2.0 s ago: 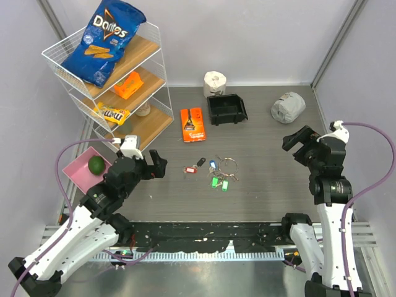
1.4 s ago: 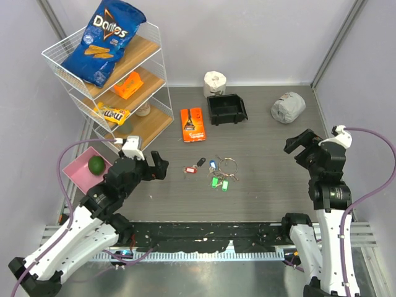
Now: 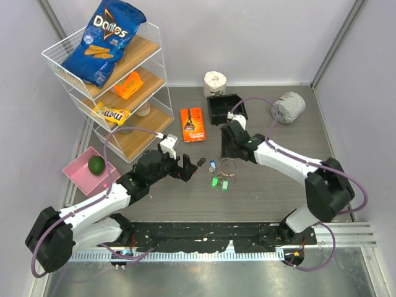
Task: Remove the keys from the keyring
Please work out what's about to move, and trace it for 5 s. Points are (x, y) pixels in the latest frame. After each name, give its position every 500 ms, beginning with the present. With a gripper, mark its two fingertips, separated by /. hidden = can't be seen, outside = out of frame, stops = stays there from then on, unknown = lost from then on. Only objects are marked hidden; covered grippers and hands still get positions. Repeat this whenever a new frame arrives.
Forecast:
metal keyring with blue and green tagged keys: (224, 172) (224, 172) (224, 172) (228, 146) (233, 151) (234, 146) (234, 147) (234, 146) (232, 149) (233, 149) (222, 167)
robot's left gripper: (180, 158)/(196, 166) (176, 156)/(193, 163) (176, 157)/(193, 164) (185, 163)/(200, 172) (200, 160)/(210, 173) (217, 156)/(222, 176) (224, 150)/(229, 170) (229, 159)/(229, 161) (229, 158)/(231, 168) (230, 163)/(230, 164) (229, 158)/(229, 159)
robot's right gripper: (225, 153)/(234, 152) (225, 159)/(232, 159) (227, 161)/(228, 161) (230, 143)/(231, 143) (239, 137)/(239, 137) (240, 135)/(240, 135) (238, 138)/(238, 138) (237, 138)/(237, 138) (237, 139)/(237, 138) (239, 139)/(240, 139) (256, 153)/(257, 153)

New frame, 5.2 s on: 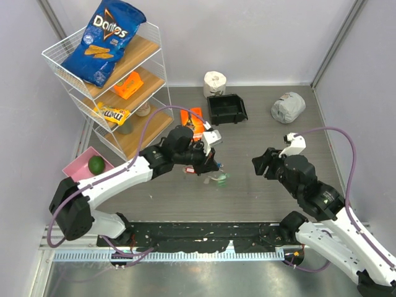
metal keyring with blue and green tagged keys: (217, 175) (222, 177) (196, 182) (212, 179) (199, 181) (202, 184) (203, 186) (204, 187) (191, 181) (192, 178) (193, 175)
robot's left gripper: (218, 167)/(218, 168) (208, 171)/(209, 171) (200, 172)/(200, 172) (198, 172)/(198, 172) (197, 172)/(197, 173) (196, 173)/(196, 174) (195, 175)/(195, 175) (194, 177)/(194, 177) (191, 173)/(191, 173) (191, 169)/(191, 170) (189, 167)/(190, 167)
robot's right gripper: (253, 160)/(266, 160) (228, 172)/(239, 162) (214, 182)/(216, 169) (208, 180)/(211, 166) (198, 181)/(201, 170) (196, 176)/(197, 174) (201, 179)/(202, 177) (204, 180)/(204, 178) (202, 188)/(207, 173) (203, 179)/(210, 163) (194, 179)/(200, 163)

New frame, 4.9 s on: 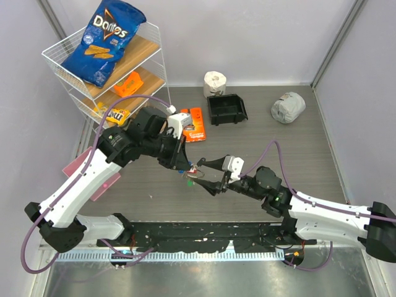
robot's right gripper: (195, 179)/(201, 163) (193, 174)/(197, 165) (192, 171)/(194, 166) (192, 169)/(193, 167) (197, 172)/(198, 170) (194, 175)/(195, 173) (190, 181)/(190, 181) (196, 177)/(202, 166) (191, 176)/(196, 166) (185, 177)/(192, 164) (186, 167)/(186, 166)

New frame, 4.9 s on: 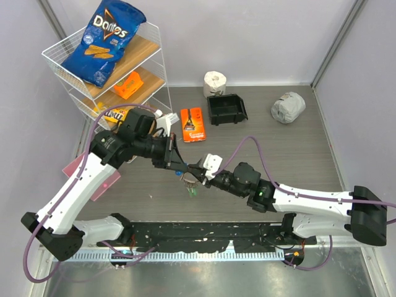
metal keyring with blue and green tagged keys: (189, 180) (196, 191) (201, 197) (201, 197) (196, 192) (193, 191) (191, 184) (178, 165) (175, 174) (179, 177) (188, 165)
robot's left gripper: (186, 169)/(187, 169) (185, 169)/(189, 170) (181, 169)/(188, 182) (179, 159)/(186, 181) (185, 162)/(189, 184) (190, 164)/(192, 181) (187, 166)/(188, 167) (171, 160)/(172, 161) (170, 167)/(171, 167) (178, 169)/(178, 169) (185, 166)/(185, 166)
robot's right gripper: (186, 166)/(186, 165) (190, 184)/(190, 183) (195, 184)/(194, 184) (194, 184)/(194, 183) (190, 180)/(189, 180) (186, 178)/(186, 178) (190, 175)/(188, 171) (200, 173)/(202, 164) (202, 168)/(207, 156) (194, 179)/(201, 163) (184, 179)/(193, 163)

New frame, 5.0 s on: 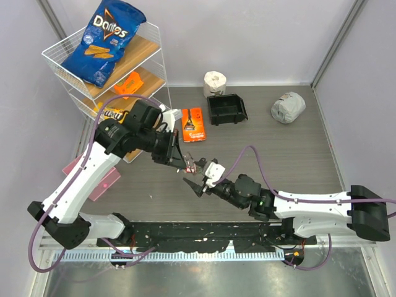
metal keyring with blue and green tagged keys: (189, 164) (192, 170) (190, 174) (193, 175) (186, 181) (187, 182) (189, 179) (193, 176) (196, 174) (195, 174) (196, 171)
robot's left gripper: (185, 166)/(185, 166) (187, 171)/(188, 171) (188, 174)/(189, 174) (188, 176)/(188, 176) (188, 177)/(189, 177) (189, 177)/(189, 177) (190, 176)/(190, 176) (192, 173)/(192, 173) (190, 170)/(191, 170) (190, 167)/(190, 167) (193, 163)/(193, 163)
robot's right gripper: (184, 178)/(194, 162) (194, 171)/(205, 157) (190, 177)/(197, 163) (185, 173)/(191, 160) (185, 172)/(188, 165) (184, 174)/(188, 164) (185, 167)/(189, 159) (188, 164)/(189, 161) (192, 161)/(193, 159) (192, 161)/(193, 159) (191, 168)/(197, 157)

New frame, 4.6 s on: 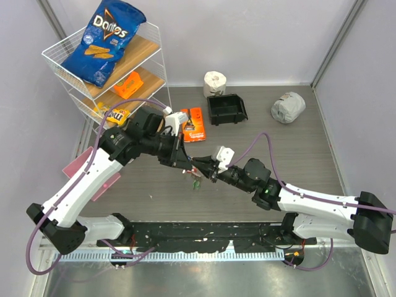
metal keyring with blue and green tagged keys: (194, 174) (197, 170) (199, 167) (197, 166) (198, 160) (198, 162) (195, 168) (195, 167) (203, 172) stops
robot's left gripper: (190, 166)/(191, 166) (194, 161)/(195, 161) (197, 163)/(197, 163) (198, 163)/(198, 163) (203, 159)/(204, 159) (199, 155)/(200, 155) (197, 161)/(197, 161) (199, 165)/(199, 165) (203, 168)/(204, 168) stops
robot's right gripper: (192, 160)/(193, 158) (191, 169)/(198, 157) (194, 162)/(201, 152) (195, 158)/(201, 150) (198, 152)/(198, 152) (210, 147)/(210, 147) (202, 159)/(206, 151) (198, 164)/(202, 155) (198, 162)/(202, 154) (199, 161)/(200, 159) (198, 162)/(199, 160)

